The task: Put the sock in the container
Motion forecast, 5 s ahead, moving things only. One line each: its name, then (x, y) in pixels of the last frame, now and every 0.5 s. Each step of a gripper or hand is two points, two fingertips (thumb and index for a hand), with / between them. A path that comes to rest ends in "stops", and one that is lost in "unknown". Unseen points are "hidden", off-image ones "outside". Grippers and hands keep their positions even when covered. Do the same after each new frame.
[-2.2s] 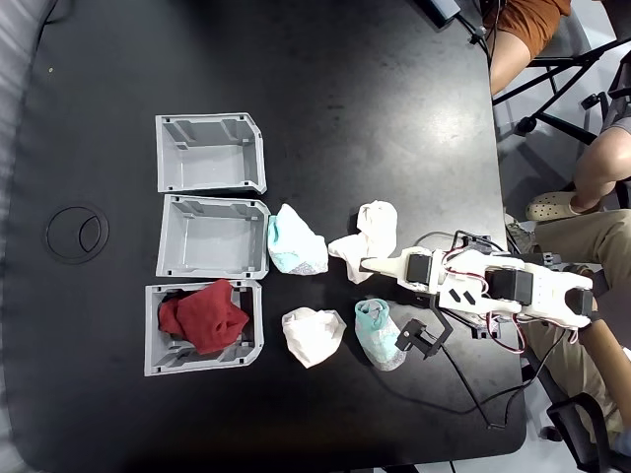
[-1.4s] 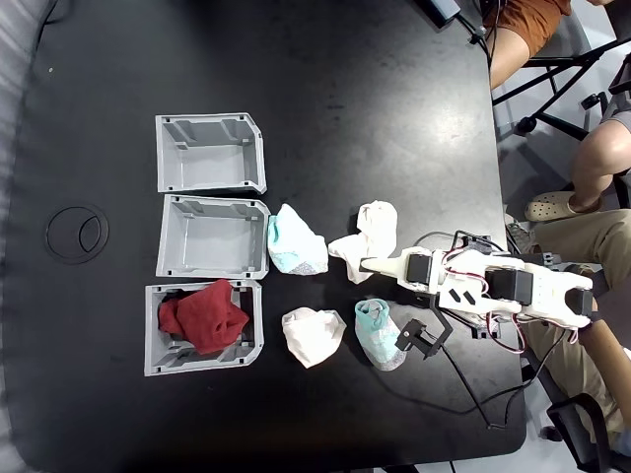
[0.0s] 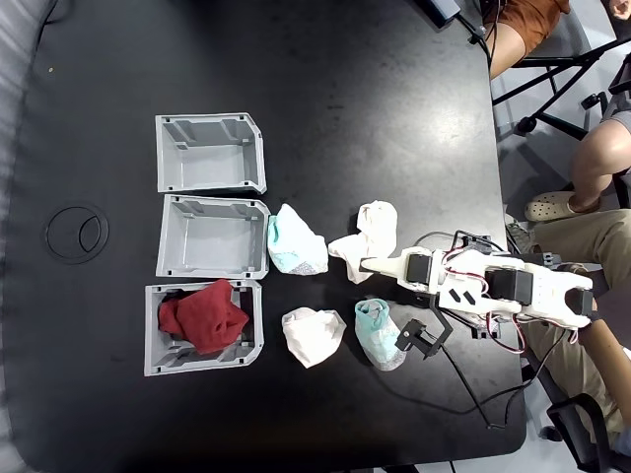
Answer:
gripper: (355, 267)/(355, 267) (355, 267)/(355, 267) (355, 268)/(355, 268) (355, 268)/(355, 268) (355, 268)/(355, 268) (355, 268)/(355, 268) (355, 268)/(355, 268) (368, 275)/(368, 275) (390, 308)/(390, 308) (357, 313)/(357, 313) (313, 319)/(313, 319)

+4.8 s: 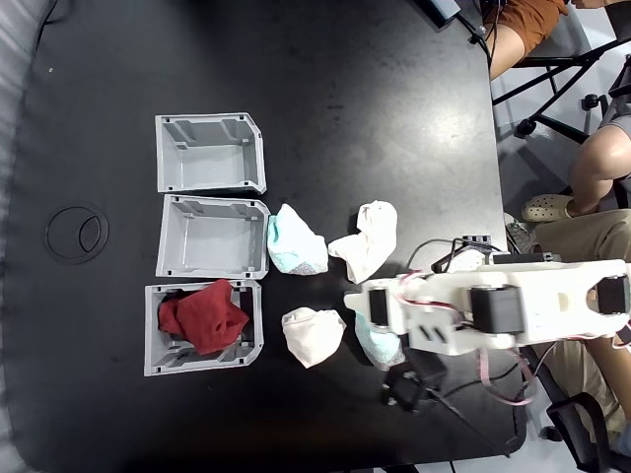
white sock: (314, 336) (314, 336) (314, 336) (314, 336) (322, 332) (337, 326) (319, 318) (296, 300) (289, 256) (282, 242) (269, 230)
human hand with wristwatch: (572, 276)/(550, 289) (570, 276)/(548, 287) (571, 274)/(549, 284) (571, 273)/(550, 281) (572, 271)/(551, 280) (573, 269)/(552, 280) (571, 267)/(550, 279) (573, 270)/(549, 282) (582, 282)/(548, 286) (586, 286)/(547, 287) (590, 289)/(545, 287)
gripper: (323, 311)/(323, 311) (307, 329)/(304, 323) (303, 352)/(289, 333) (310, 343)/(290, 316) (312, 342)/(292, 316) (316, 340)/(314, 338) (295, 331)/(294, 329) (273, 307)/(271, 304) (266, 258)/(265, 254) (263, 242)/(262, 238) (254, 223)/(254, 219)

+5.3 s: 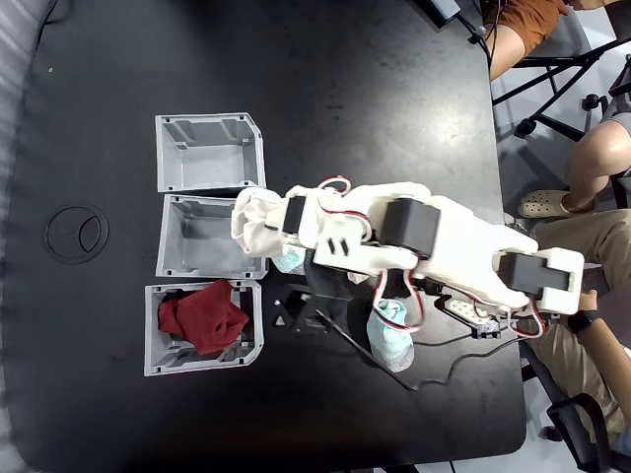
white sock: (261, 223) (247, 214) (230, 220) (215, 224) (214, 226) (218, 229) (222, 233) stops
human hand with wristwatch: (593, 292)/(544, 287) (593, 291)/(542, 285) (593, 291)/(539, 280) (593, 292)/(538, 277) (593, 291)/(543, 279) (594, 290)/(550, 283) (595, 289)/(558, 286) (597, 306)/(568, 306) (605, 314)/(579, 312) (625, 318)/(608, 296) (629, 319)/(627, 290)
gripper: (243, 219)/(243, 215) (229, 210)/(228, 206) (213, 211)/(213, 207) (193, 224)/(192, 221) (191, 224)/(190, 209) (210, 231)/(206, 207) (256, 254)/(254, 244) (335, 255)/(335, 255) (434, 270)/(434, 270) (409, 270)/(409, 270) (371, 256)/(371, 256)

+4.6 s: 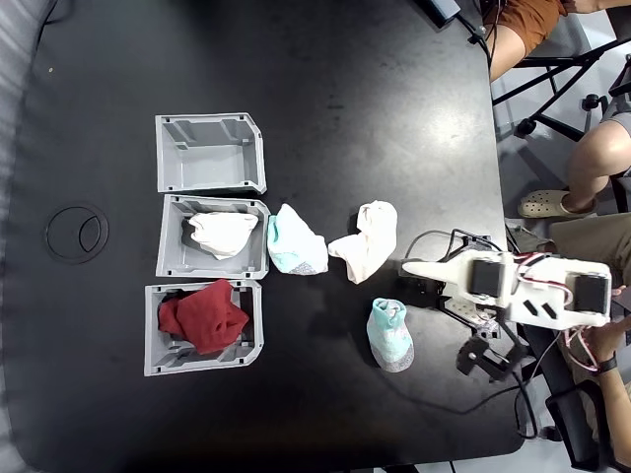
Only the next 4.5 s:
human hand with wristwatch: (629, 319)/(614, 292) (629, 316)/(627, 287) (629, 301)/(628, 275) (629, 301)/(628, 275) (629, 301)/(629, 275) (629, 297)/(628, 274) (628, 282)/(626, 271) stops
gripper: (404, 270)/(404, 270) (362, 253)/(362, 253) (356, 253)/(356, 252) stops

